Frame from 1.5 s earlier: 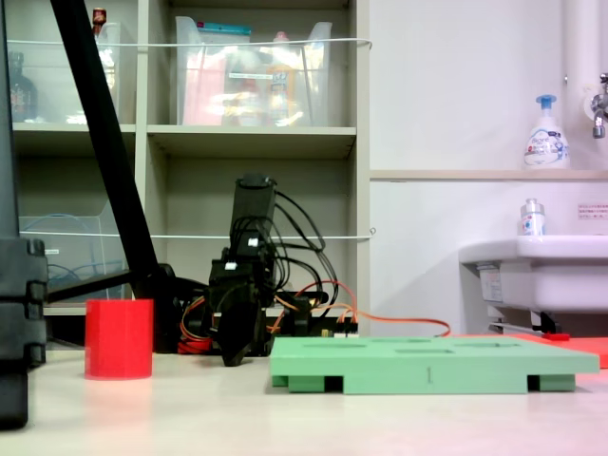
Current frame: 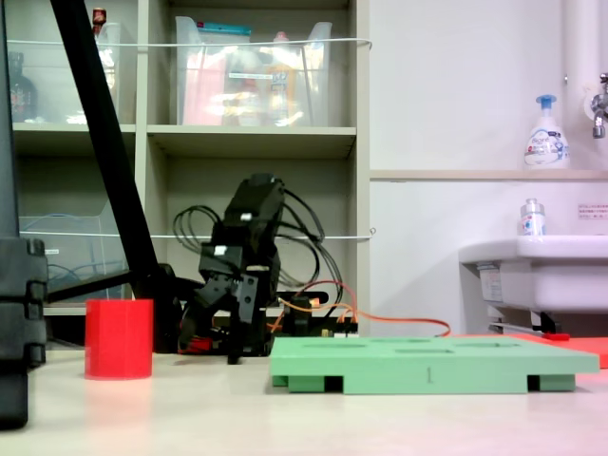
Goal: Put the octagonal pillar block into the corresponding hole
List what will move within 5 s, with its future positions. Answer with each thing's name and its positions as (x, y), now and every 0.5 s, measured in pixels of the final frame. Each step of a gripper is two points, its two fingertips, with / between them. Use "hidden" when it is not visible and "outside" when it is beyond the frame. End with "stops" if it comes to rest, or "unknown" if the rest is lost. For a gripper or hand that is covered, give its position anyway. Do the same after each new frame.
red octagonal pillar block: (119, 339) (119, 339) (119, 339) (119, 339) (119, 339) (122, 339) (146, 330) (237, 287) (369, 273) (397, 294) (402, 307)
gripper: (225, 380)/(235, 374) (212, 276)/(225, 278) (189, 263)/(199, 270) (175, 284)/(184, 303) (175, 294)/(184, 320) (178, 312)/(185, 333) (181, 303)/(188, 320) (214, 269)/(251, 268) (299, 265)/(364, 266) (325, 279)/(386, 284) (329, 287)/(390, 294)

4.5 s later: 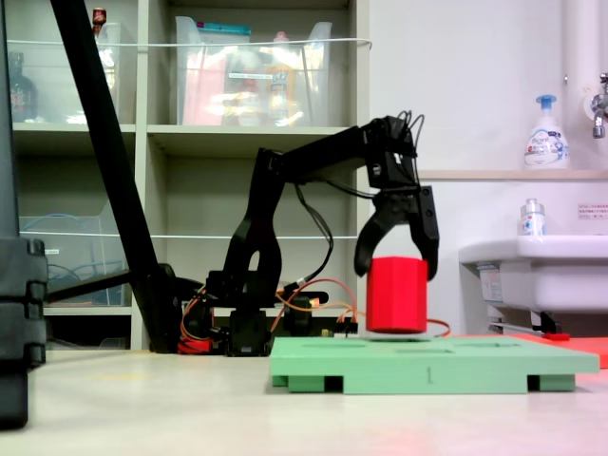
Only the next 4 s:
red octagonal pillar block: (397, 294) (402, 307) (403, 315) (401, 332) stops
gripper: (325, 279)/(386, 284) (329, 287)/(390, 294) (332, 295)/(391, 303) (319, 291)/(394, 303) (318, 227)/(405, 217) (261, 167)/(293, 111) (237, 367)/(240, 335) (247, 411)/(249, 387) (247, 411)/(250, 387)

